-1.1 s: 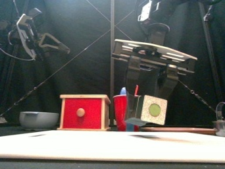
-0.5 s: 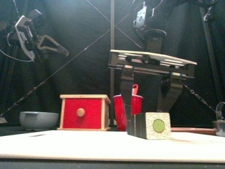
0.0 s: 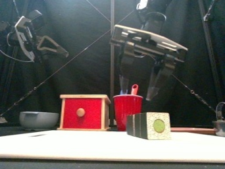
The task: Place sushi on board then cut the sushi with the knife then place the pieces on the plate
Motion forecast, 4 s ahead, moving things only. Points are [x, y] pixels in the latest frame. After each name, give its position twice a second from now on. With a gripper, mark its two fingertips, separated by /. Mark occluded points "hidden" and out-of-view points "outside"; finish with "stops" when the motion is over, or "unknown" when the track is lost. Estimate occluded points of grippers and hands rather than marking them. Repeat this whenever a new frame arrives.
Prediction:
left gripper: [67, 56]/[66, 57] [67, 56]/[66, 58] [67, 57]/[66, 58] [68, 59]/[66, 60] [67, 61]/[66, 62] [66, 63]/[65, 64] [65, 64]/[64, 65] [65, 65]/[63, 65] [64, 66]/[63, 66]
right gripper: [124, 94]/[148, 100] [126, 63]/[140, 72] [130, 57]/[138, 65] [132, 68]/[137, 75] [129, 80]/[133, 85] [129, 83]/[132, 88] [130, 86]/[132, 89] [131, 89]/[132, 92] [133, 91]/[133, 93]

